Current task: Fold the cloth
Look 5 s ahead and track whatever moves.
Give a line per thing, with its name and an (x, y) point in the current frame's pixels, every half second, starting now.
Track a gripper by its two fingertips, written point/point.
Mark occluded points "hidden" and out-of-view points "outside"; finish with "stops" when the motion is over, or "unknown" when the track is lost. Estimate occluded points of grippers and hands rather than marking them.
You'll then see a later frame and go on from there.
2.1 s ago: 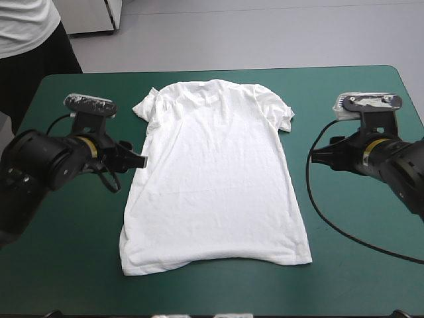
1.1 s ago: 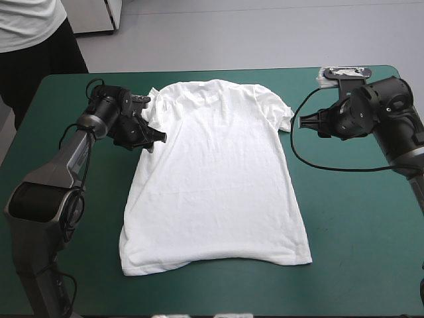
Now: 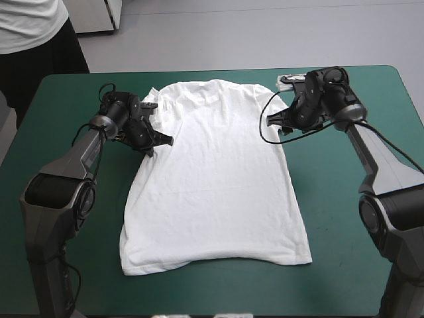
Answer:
white T-shirt: (213, 178) (213, 178) (213, 177) (216, 166) (219, 147) (224, 111) (223, 93) (222, 82) (227, 107) (231, 138) (233, 166)
left gripper: (149, 156)/(152, 155) (149, 156)/(152, 155) (149, 155)/(151, 154) (138, 124)/(141, 122) (125, 93)/(129, 92) (111, 65)/(115, 64) (119, 42)/(122, 42) (136, 45)/(139, 45) (154, 100)/(157, 100) (157, 162)/(160, 161) (148, 211)/(151, 209)
right gripper: (283, 134)/(306, 133) (275, 141)/(290, 140) (274, 149)/(278, 149) (290, 127)/(293, 127) (307, 102)/(311, 102) (325, 70)/(329, 70) (317, 50)/(321, 50) (302, 54)/(306, 54) (293, 104)/(297, 105) (297, 162)/(301, 163) (307, 208)/(310, 209)

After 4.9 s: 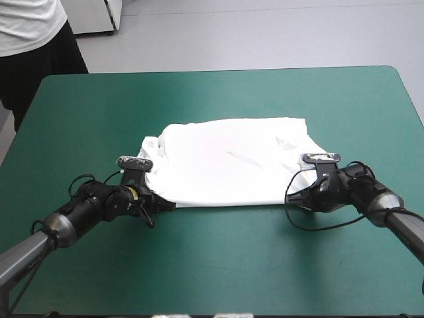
white T-shirt: (233, 164) (230, 175) (229, 178) (229, 178) (229, 178) (228, 178) (228, 178) (227, 178) (230, 178) stops
left gripper: (148, 209)/(152, 207) (142, 225)/(150, 223) (131, 220)/(150, 217) (121, 197)/(143, 194) (122, 193)/(145, 190) (123, 188)/(147, 185) (129, 184)/(143, 182) (137, 175)/(140, 174) (172, 169)/(175, 167) (187, 164)/(197, 164) (184, 157)/(204, 160)
right gripper: (307, 206)/(311, 207) (301, 222)/(312, 223) (303, 213)/(327, 212) (312, 185)/(335, 183) (316, 180)/(339, 178) (320, 175)/(344, 173) (324, 172)/(348, 171) stops

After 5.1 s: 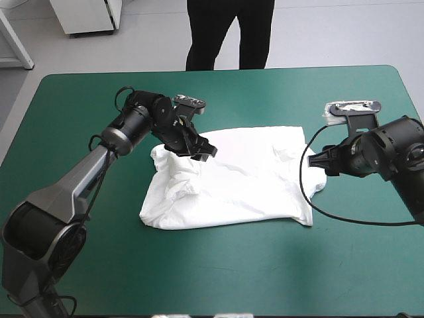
left gripper: (184, 156)/(205, 160) (153, 169)/(176, 171) (123, 182)/(147, 183) (100, 192)/(125, 191) (102, 192)/(127, 191) (104, 192)/(128, 191) (105, 192)/(129, 191) (108, 193)/(132, 191) (122, 202)/(142, 199) (136, 221)/(154, 217) (141, 224)/(158, 220)
right gripper: (327, 174)/(351, 172) (321, 175)/(342, 175) (315, 176)/(334, 177) (311, 177)/(325, 178) (308, 173)/(311, 173) (284, 165)/(288, 165) (260, 176)/(268, 176) (262, 171)/(284, 170) (288, 161)/(312, 160) (294, 159)/(318, 159) (300, 160)/(322, 160)

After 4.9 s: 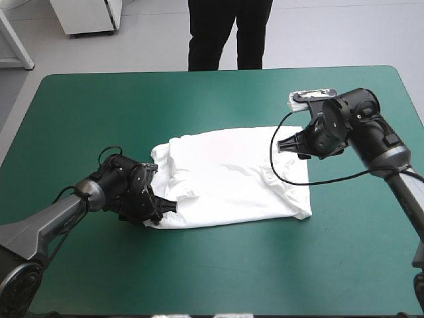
white T-shirt: (228, 177) (228, 177) (228, 177) (228, 177) (228, 177) (229, 178) (230, 164) (230, 150) (231, 141) stops
left gripper: (140, 224)/(158, 220) (148, 224)/(157, 222) (154, 224)/(157, 223) (154, 224)/(157, 223) (152, 222)/(155, 221) (149, 219)/(152, 217) (156, 185)/(159, 184) (163, 150)/(166, 150) (166, 133)/(169, 132) (159, 123)/(173, 122) (170, 121)/(187, 121)
right gripper: (299, 158)/(321, 158) (302, 178)/(326, 178) (300, 195)/(324, 195) (291, 208)/(312, 210) (292, 213)/(306, 215) (300, 213)/(303, 213) (300, 178)/(303, 178) (299, 143)/(302, 143) (293, 130)/(297, 131) (291, 126)/(304, 127) (292, 121)/(313, 123)

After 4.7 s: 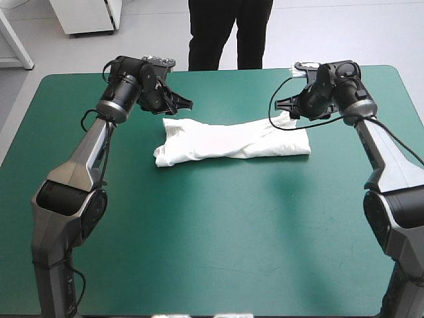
white T-shirt: (232, 139) (232, 139) (232, 139) (232, 139) (232, 136) (231, 134) (228, 131) (221, 130) (218, 132) (212, 133) (202, 138)
left gripper: (154, 113)/(174, 113) (182, 127)/(197, 126) (211, 140)/(219, 139) (233, 150)/(237, 149) (233, 150)/(237, 149) (233, 150)/(237, 149) (233, 150)/(237, 149) (229, 146)/(232, 145) (204, 147)/(208, 146) (161, 175)/(164, 174) (142, 188)/(145, 187)
right gripper: (291, 119)/(312, 120) (292, 123)/(314, 126) (293, 127)/(317, 131) (293, 129)/(316, 134) (289, 124)/(305, 128) (285, 119)/(293, 122) (276, 115)/(280, 118) (263, 114)/(266, 117) (258, 115)/(262, 118) (235, 120)/(239, 123) (201, 136)/(207, 139)

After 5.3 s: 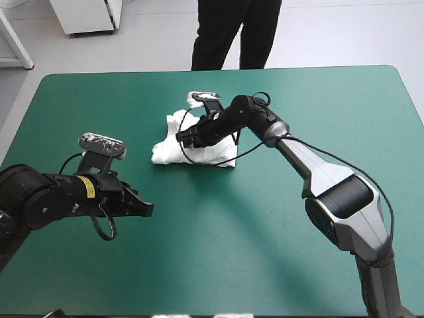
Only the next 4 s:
white T-shirt: (197, 141) (196, 141) (196, 141) (196, 141) (196, 141) (202, 141) (252, 144) (310, 154) (358, 167)
right gripper: (182, 144)/(189, 147) (204, 137)/(225, 133) (236, 138)/(256, 136) (227, 147)/(244, 148) (225, 152)/(233, 154) (232, 152)/(235, 154) (281, 160)/(284, 162) (337, 177)/(340, 179) (384, 195)/(388, 197)

